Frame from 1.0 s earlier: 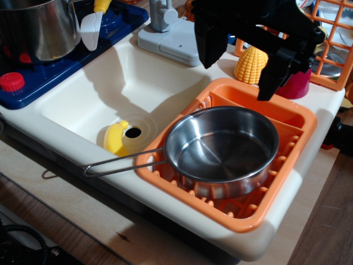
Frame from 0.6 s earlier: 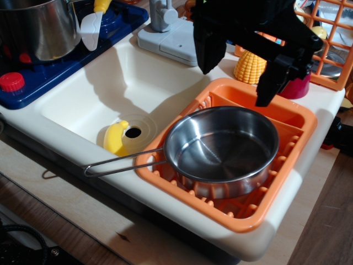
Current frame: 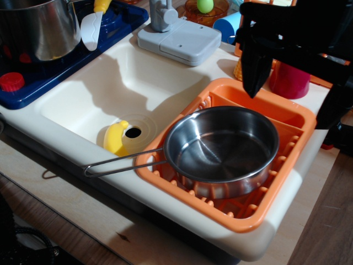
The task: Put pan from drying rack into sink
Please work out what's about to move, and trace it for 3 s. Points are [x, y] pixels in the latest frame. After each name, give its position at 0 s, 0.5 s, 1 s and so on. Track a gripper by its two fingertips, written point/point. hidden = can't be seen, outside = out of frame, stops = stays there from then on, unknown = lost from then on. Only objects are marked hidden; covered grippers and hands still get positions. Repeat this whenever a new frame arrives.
steel pan with wire handle: [217, 152] [217, 152] [217, 152] [217, 151] [216, 149] [204, 114] [176, 90]
black robot gripper: [252, 98]/[321, 129] [265, 129]/[338, 158] [239, 153]/[307, 178] [237, 169]/[283, 182] [256, 171]/[275, 176] [252, 137]/[267, 141] [222, 118]/[236, 121]

